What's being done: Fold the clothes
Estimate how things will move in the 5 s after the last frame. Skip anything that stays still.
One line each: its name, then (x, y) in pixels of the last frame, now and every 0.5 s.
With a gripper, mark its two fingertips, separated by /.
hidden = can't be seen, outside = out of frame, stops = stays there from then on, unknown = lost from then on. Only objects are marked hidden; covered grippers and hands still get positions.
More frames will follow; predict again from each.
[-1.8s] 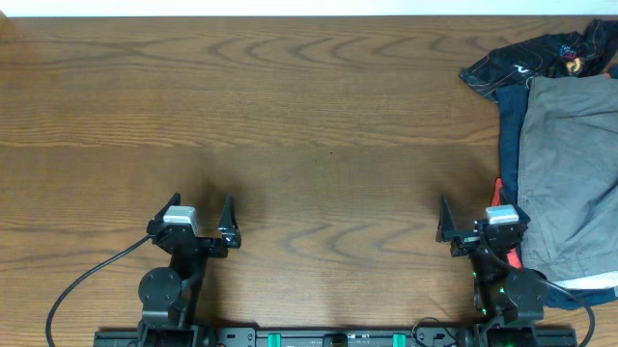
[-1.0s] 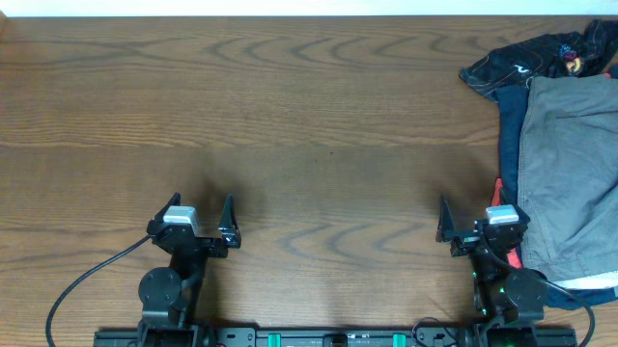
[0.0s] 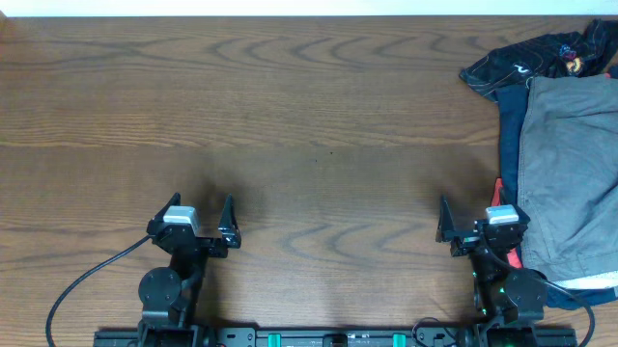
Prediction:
grey shorts: (573, 180) (573, 180) (573, 180) (573, 180) (573, 180) (574, 179) (548, 165) (474, 155) (457, 153) stops
black patterned garment: (541, 59) (541, 59) (541, 59) (541, 59) (541, 59) (541, 59) (538, 59) (526, 60) stops
robot's left gripper: (182, 194)/(232, 198) (186, 197)/(234, 199) (192, 184)/(240, 185) (198, 183)/(244, 180) (199, 185)/(245, 181) (199, 185)/(245, 181) (198, 185)/(245, 181) (198, 185)/(245, 181) (201, 186)/(247, 180) (275, 186)/(313, 181) (360, 219)/(378, 218)
robot's right gripper: (443, 196)/(497, 189) (444, 195)/(494, 192) (460, 175)/(514, 181) (476, 138)/(528, 146) (517, 149)/(546, 156) (536, 156)/(536, 156) (503, 122)/(503, 122) (354, 112)/(358, 111) (351, 154)/(387, 148) (471, 154)/(521, 171) (486, 164)/(536, 184)

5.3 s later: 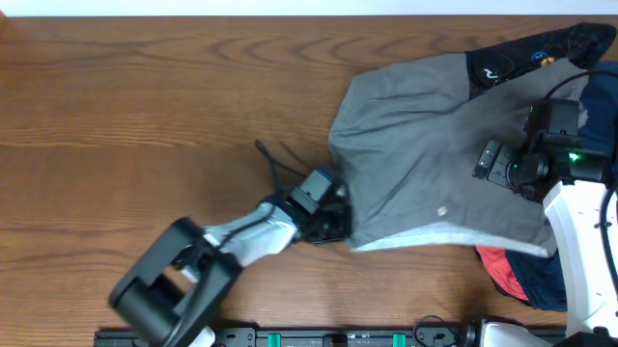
grey shorts: (452, 157) (344, 170) (310, 163) (303, 162) (299, 162) (284, 163) (283, 164) (283, 164) (294, 162) (317, 158) (318, 156)
robot's left gripper: (346, 234)/(347, 234) (170, 148)/(189, 137) (211, 223)/(251, 200) (270, 294)/(307, 272) (270, 290)/(271, 289) (219, 270)/(220, 269) (220, 271)/(221, 270) (221, 273)/(221, 272) (216, 268)/(216, 267) (212, 246)/(213, 245) (188, 191)/(189, 191)
robot's right gripper: (485, 165)/(536, 186) (472, 166)/(521, 184) (458, 176)/(504, 192) (449, 180)/(495, 196) (449, 180)/(495, 196) (440, 197)/(484, 214) (404, 208)/(438, 221) (420, 204)/(428, 209) (448, 195)/(448, 195) (490, 120)/(490, 120) (427, 67)/(427, 67)

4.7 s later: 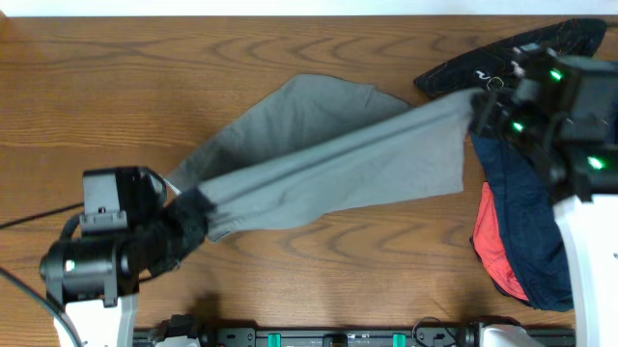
grey shorts: (328, 156) (311, 156) (295, 155) (305, 159) (316, 162) (317, 162) (317, 162) (317, 162) (315, 171) (292, 183) (292, 191)
robot's left gripper: (203, 220)/(204, 219) (183, 182)/(184, 181) (161, 210)/(183, 174) (167, 226)/(196, 189) (176, 216)/(210, 186) (212, 205)/(244, 184) (207, 210)/(239, 190) (203, 200)/(230, 181) (223, 212)/(223, 212) (206, 185)/(207, 184) (214, 179)/(215, 178)
robot's right gripper: (469, 92)/(469, 92) (405, 58)/(405, 58) (368, 76)/(386, 75) (376, 127)/(395, 126) (416, 151)/(437, 153) (403, 127)/(432, 129) (383, 135)/(412, 133) (383, 136)/(412, 134) (378, 134)/(387, 133) (284, 196)/(292, 192) (255, 206)/(272, 197)

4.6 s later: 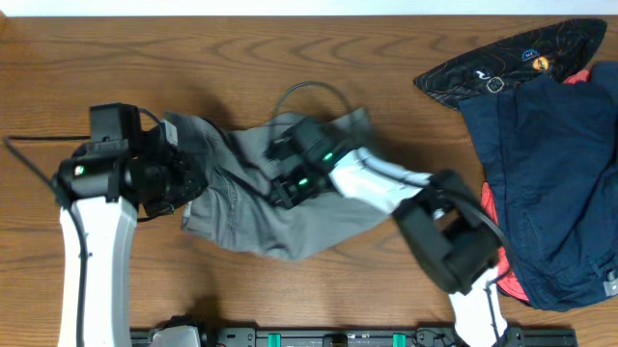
grey shorts: (285, 186) (294, 192) (302, 198) (311, 204) (310, 212) (309, 219) (321, 210) (328, 205) (317, 193) (275, 147) (111, 133)
robot's left gripper: (205, 179)/(206, 179) (224, 180)/(225, 180) (283, 181)/(284, 181) (322, 173)/(351, 175) (260, 126)/(292, 121) (249, 197)/(279, 191) (241, 190)/(281, 181) (259, 173)/(300, 169) (283, 182)/(302, 182) (215, 131)/(216, 130) (68, 161)/(75, 144)
robot's right gripper: (260, 204)/(269, 198) (281, 181)/(302, 173) (368, 177)/(388, 173) (369, 194)/(390, 191) (373, 152)/(397, 147) (346, 229)/(367, 221) (347, 172)/(375, 164) (359, 151)/(395, 141) (384, 139)/(424, 131) (393, 146)/(433, 139) (401, 146)/(442, 140)

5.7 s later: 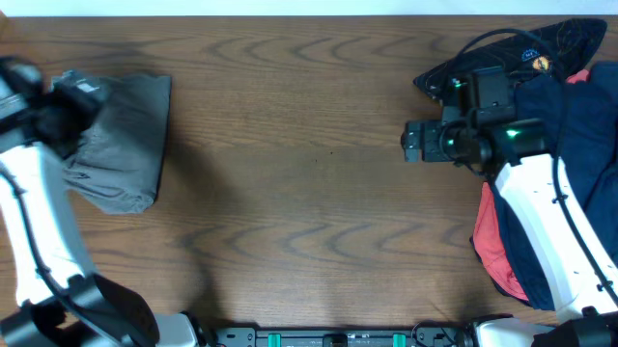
robot's left gripper: (80, 124)/(108, 84) (224, 167)/(270, 160) (192, 184)/(246, 180) (133, 243)/(193, 250) (142, 261)/(200, 265) (150, 281)/(206, 282) (150, 281)/(206, 282) (150, 281)/(206, 282) (150, 281)/(206, 282) (145, 274)/(201, 273) (141, 217)/(190, 199)
robot's right gripper: (404, 139)/(452, 138) (441, 154)/(488, 164) (456, 170)/(506, 178) (468, 225)/(525, 228) (460, 249)/(514, 253) (459, 251)/(514, 254) (461, 198)/(524, 189) (445, 198)/(500, 187) stops

